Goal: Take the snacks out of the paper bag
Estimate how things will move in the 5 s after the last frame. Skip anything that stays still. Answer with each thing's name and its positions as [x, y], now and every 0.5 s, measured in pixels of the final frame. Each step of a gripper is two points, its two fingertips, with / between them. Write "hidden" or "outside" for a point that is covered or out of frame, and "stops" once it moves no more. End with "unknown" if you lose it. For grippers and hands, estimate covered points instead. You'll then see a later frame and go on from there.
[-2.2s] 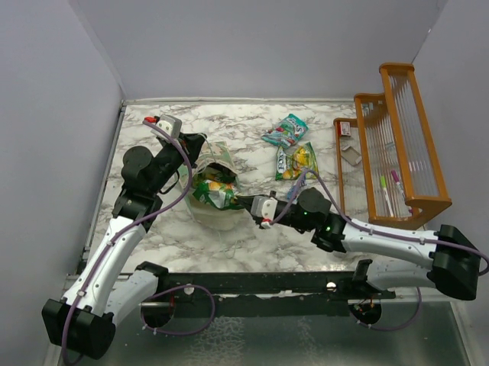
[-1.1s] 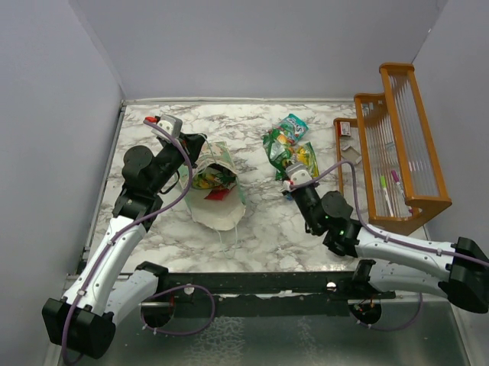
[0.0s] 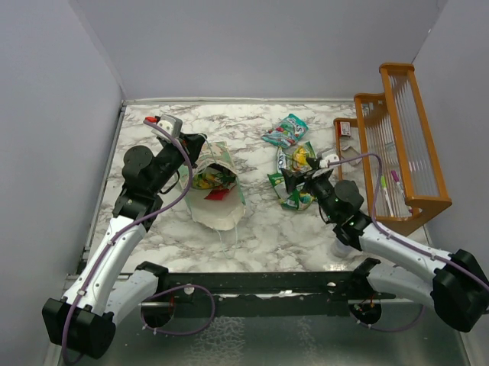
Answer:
small red snack packet: [219, 193] [219, 193] [219, 193] [218, 193] [218, 192] [218, 191] [217, 192] [220, 192] [235, 185] [266, 161] [281, 151]
green and yellow snack pouch: [213, 178] [213, 178] [213, 178] [213, 178] [212, 178] [212, 177] [213, 180] [214, 185] [215, 189] stops
robot's right gripper: [282, 168]/[305, 158] [247, 221]/[250, 193] [221, 223]/[216, 205] [220, 215]/[214, 200] [220, 205]/[216, 193] [215, 191]/[215, 189] [216, 191]/[216, 189] [222, 193]/[221, 192] [243, 189]/[243, 188] [273, 157]/[274, 156] [285, 148]/[287, 148]

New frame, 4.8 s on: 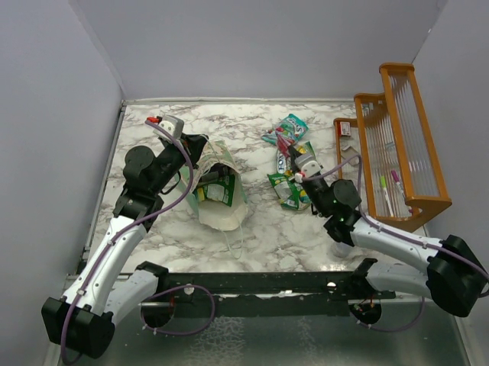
small red snack packet: [284, 144] [278, 159] [276, 160] [273, 162] [265, 164] stops
robot's right gripper: [286, 146]/[287, 145] [283, 155]/[284, 154] [287, 159]/[288, 159] [286, 155]/[298, 150] [258, 176]/[265, 160] [222, 218]/[222, 200] [215, 212]/[215, 196] [216, 211]/[218, 193] [215, 196]/[217, 187] [215, 191]/[215, 190] [219, 191]/[220, 189]

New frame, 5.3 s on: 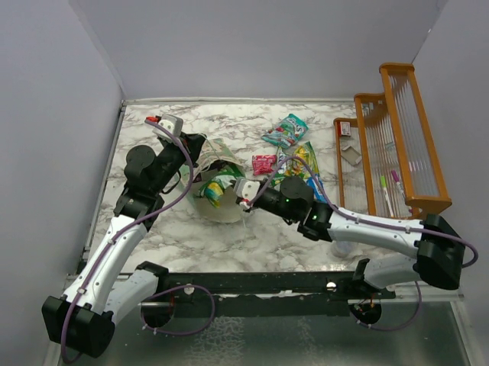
green and yellow snack pouch: [219, 185] [240, 169] [261, 152] [283, 136] [285, 149] [288, 153] stops
robot's right gripper: [228, 183]/[229, 182] [256, 166]/[256, 165] [280, 143]/[281, 142] [294, 133]/[295, 133] [285, 151]/[294, 147] [265, 155]/[279, 142] [226, 204]/[226, 179] [212, 193]/[209, 174] [211, 179]/[209, 166] [210, 181]/[209, 164] [208, 180]/[207, 161]

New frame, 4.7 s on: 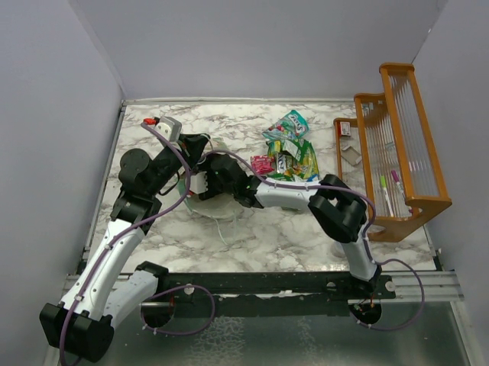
purple snack pouch: hidden hidden hidden hidden hidden [212, 169] [215, 173] [227, 177] [255, 157] [288, 121] [291, 145]
robot's right gripper: [209, 180]/[207, 161] [208, 179]/[208, 160] [207, 170]/[208, 153] [207, 161]/[207, 160] [214, 167]/[214, 166] [217, 170]/[217, 169] [216, 176]/[216, 174] [235, 180]/[235, 179] [258, 180]/[258, 178] [289, 135]/[291, 135] [293, 155]/[295, 155]

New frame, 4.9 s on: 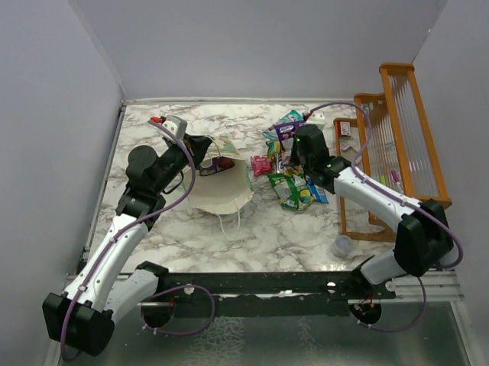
purple snack pouch: [291, 143] [293, 154] [295, 165] stops
robot's left gripper: [212, 137]/[212, 137] [212, 137]/[212, 137] [213, 137]/[213, 137] [213, 137]/[213, 137] [213, 137]/[213, 137] [212, 137]/[212, 137] [215, 138]/[215, 138] [216, 139]/[216, 139] [220, 141]/[220, 141] stops
robot's right gripper: [295, 147]/[296, 147] [294, 167]/[297, 167] [287, 147]/[310, 149] [263, 178]/[278, 159] [220, 209]/[221, 181] [214, 189]/[214, 171] [212, 180]/[212, 163] [216, 173]/[217, 158] [214, 173]/[215, 156] [218, 170]/[221, 154] [211, 169]/[217, 150]

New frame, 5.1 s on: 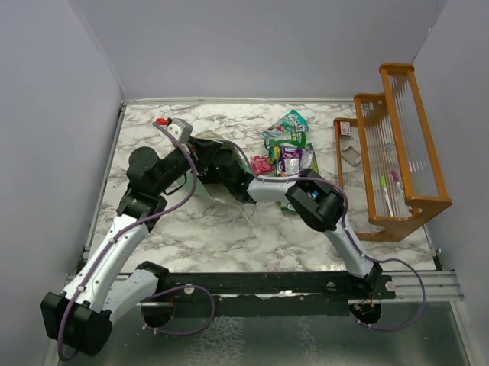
paper bag: [218, 168] [219, 165] [220, 163] [221, 165] [221, 167] [220, 169] [221, 178] [218, 181] [216, 180] [214, 176] [212, 172]
dark brown snack packet: hidden hidden hidden hidden [214, 168] [212, 175] [215, 183] [215, 184] [213, 183] [211, 180] [209, 177]
robot's left gripper: [223, 142]/[223, 142] [223, 143]/[223, 143] [221, 142]/[221, 142] [221, 141]/[221, 141] [214, 138]/[214, 138] [200, 133]/[200, 133] [204, 135]/[204, 135] [208, 137]/[208, 137] [211, 139]/[211, 139] stops
robot's right gripper: [209, 168]/[215, 149] [209, 157]/[211, 152] [216, 160]/[217, 159] [223, 166]/[224, 165] [224, 169]/[224, 168] [224, 174]/[225, 173] [224, 169]/[224, 168] [225, 192]/[224, 182] [224, 194]/[220, 183] [222, 194]/[215, 180] [213, 177]/[212, 175]

